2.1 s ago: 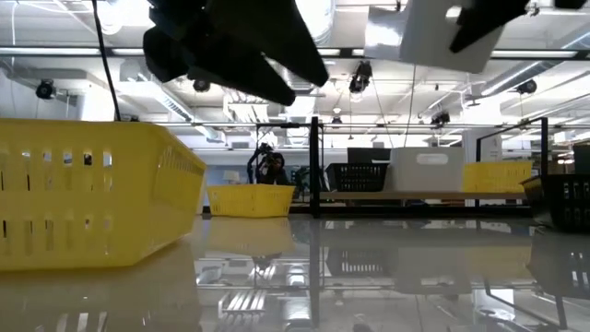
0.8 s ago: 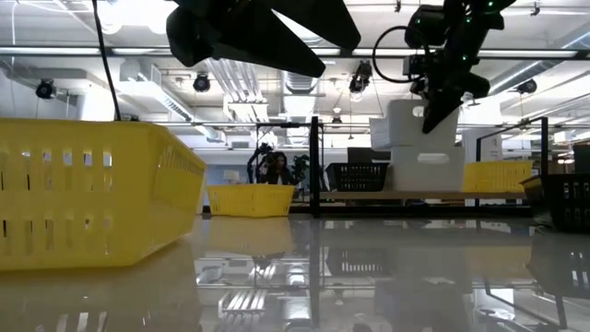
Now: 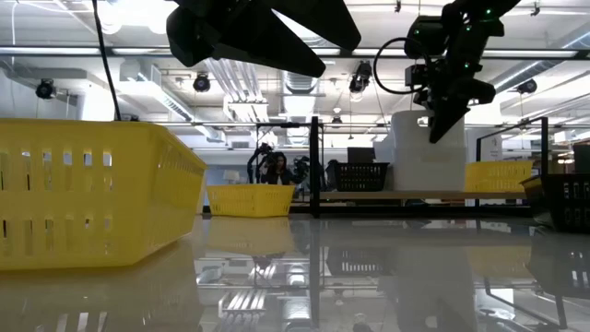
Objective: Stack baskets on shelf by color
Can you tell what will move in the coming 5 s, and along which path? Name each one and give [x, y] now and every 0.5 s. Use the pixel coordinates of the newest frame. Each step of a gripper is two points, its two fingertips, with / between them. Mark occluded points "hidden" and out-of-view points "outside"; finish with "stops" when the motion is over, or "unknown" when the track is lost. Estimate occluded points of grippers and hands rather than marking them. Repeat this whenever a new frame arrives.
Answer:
white plastic bin: [420, 140] [430, 159] stops
yellow slotted basket: [88, 193] [88, 193] [88, 193] [88, 193] [88, 193] [88, 193] [88, 195] [213, 180] [413, 198] [421, 199] [427, 199]
robot's left gripper: [323, 70]/[353, 46] [323, 71]/[353, 48] [323, 71]/[353, 48] [321, 66]/[349, 47] [321, 23]/outside outside [73, 170]/[56, 170] [288, 158]/[288, 158] [465, 198]/[465, 198] [468, 155]/[500, 148] [359, 22]/outside
robot's right gripper: [432, 130]/[431, 130] [434, 126]/[428, 125] [437, 79]/[432, 85] [505, 60]/[502, 63] [534, 94]/[533, 94] [516, 141]/[515, 141] outside outside outside outside [553, 62]/[511, 67]

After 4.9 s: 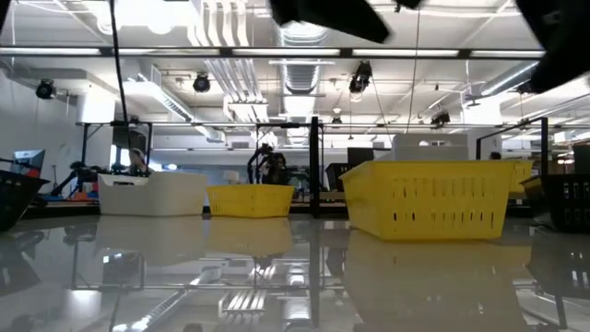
yellow slotted basket: [427, 199] [429, 199] [431, 199] [481, 98] [475, 88] [471, 114] [473, 143] [478, 148] [483, 154] [488, 162] [488, 167]
robot's left gripper: [387, 36]/[416, 6] [259, 97]/[291, 76] [298, 68]/[329, 13] [301, 72]/[333, 23] [326, 78]/[360, 39] [332, 82]/[367, 44] [333, 82]/[367, 43] [332, 82]/[367, 43] [334, 80]/[369, 40] stops
robot's right gripper: [587, 61]/[540, 67] [453, 122]/[431, 122] [440, 179]/[432, 176] [521, 79]/[521, 79] [488, 74]/[488, 74] [489, 110]/[489, 110] [486, 131]/[486, 131] [483, 136]/[483, 136] [486, 144]/[486, 144] [492, 138]/[487, 137] [483, 118]/[483, 118]

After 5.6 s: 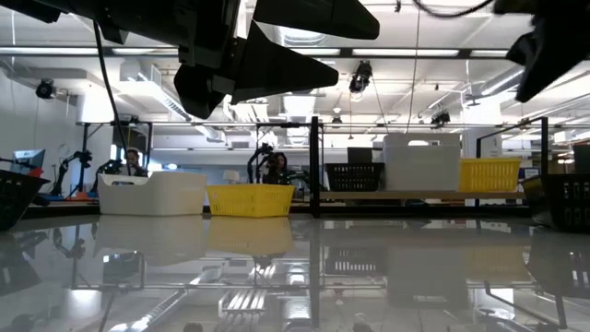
black slotted basket: [568, 203] [568, 203] [568, 203] [570, 177] [555, 202] [555, 202] [457, 73] [372, 94] [356, 147] [358, 164] [359, 160]
robot's left gripper: [336, 78]/[371, 38] [337, 79]/[372, 39] [338, 82]/[373, 44] [340, 82]/[375, 44] [340, 82]/[375, 44] [341, 83]/[377, 44] [335, 69]/[369, 22] [335, 68]/[369, 21] [337, 65]/[372, 16] [337, 65]/[372, 17] [339, 69]/[374, 23]
robot's right gripper: [517, 90]/[517, 90] outside [588, 133]/[568, 136] outside/[582, 171] outside/[585, 151] outside [536, 30]/[535, 30] [366, 54]/[366, 54] [356, 129]/[356, 129] [357, 136]/[357, 136] [360, 138]/[360, 138]

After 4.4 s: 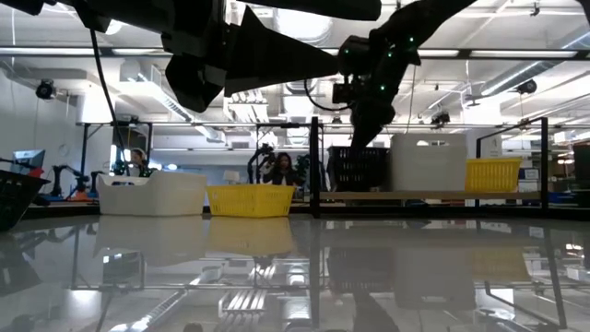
yellow slotted basket: [250, 200] [250, 200] [250, 200] [250, 200] [250, 200] [250, 200] [281, 190] [313, 179] [378, 171] [487, 194] [512, 198]
robot's left gripper: [337, 65]/[372, 16] [339, 69]/[374, 23] [339, 69]/[374, 22] [333, 70]/[368, 28] [292, 62]/[311, 49] [267, 147]/[277, 149] [265, 191]/[274, 195] [253, 203]/[254, 203] [380, 168]/[380, 168] [526, 181]/[530, 181] [510, 116]/[561, 94]
robot's right gripper: [357, 142]/[357, 142] [358, 131]/[358, 131] [362, 146]/[362, 146] [374, 108]/[372, 110] [467, 90]/[463, 91] [536, 179]/[529, 178] [529, 187]/[522, 186] [547, 119]/[539, 120] outside outside outside/[588, 53]

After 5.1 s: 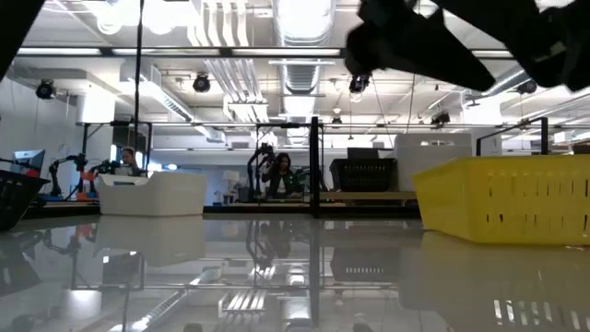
yellow slotted basket: [513, 198] [513, 198] [513, 163] [493, 125] [475, 100] [480, 127] [489, 147] [495, 157] [497, 164] stops
robot's left gripper: [489, 91]/[536, 62] [338, 83]/[369, 66] [332, 125]/[364, 94] [337, 112]/[368, 84] [338, 110]/[370, 82] [338, 110]/[370, 81] [339, 109]/[370, 80] [340, 107]/[372, 77] [349, 71]/[381, 40] outside [205, 93]/[216, 96]
robot's right gripper: outside/[569, 60] [537, 143]/[507, 141] [549, 173]/[547, 172] [482, 66]/[482, 66] [484, 97]/[484, 97] [484, 121]/[484, 121] [488, 140]/[488, 140] [495, 143]/[492, 143] [493, 114]/[493, 112] [477, 88]/[476, 89] [501, 110]/[499, 111]

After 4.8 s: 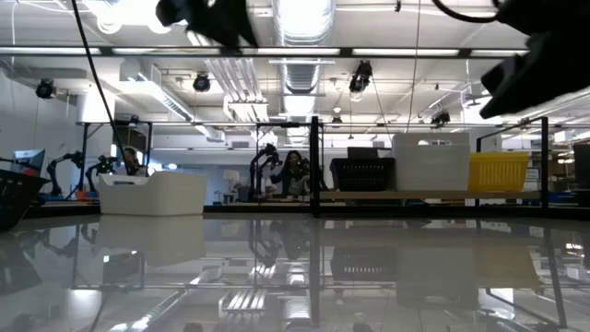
white plastic bin: [152, 194] [152, 194] [152, 194] [169, 191] [230, 176] [379, 154] [496, 165] [505, 182] [505, 182] [505, 182] [468, 79]
robot's left gripper: [246, 48]/[260, 44] [168, 132]/[179, 137] [170, 176]/[189, 181] [174, 195]/[176, 196] [213, 162]/[213, 162] [416, 164]/[416, 164] [529, 148]/[557, 139] [478, 30]/outside [325, 82]/[356, 64] [313, 133]/[345, 111] [313, 134]/[345, 114]
robot's right gripper: [483, 97]/[481, 98] [525, 167]/[522, 167] [551, 209]/[547, 209] outside outside outside outside outside outside/[544, 51] [574, 149]/[528, 145] [520, 77]/[520, 77]

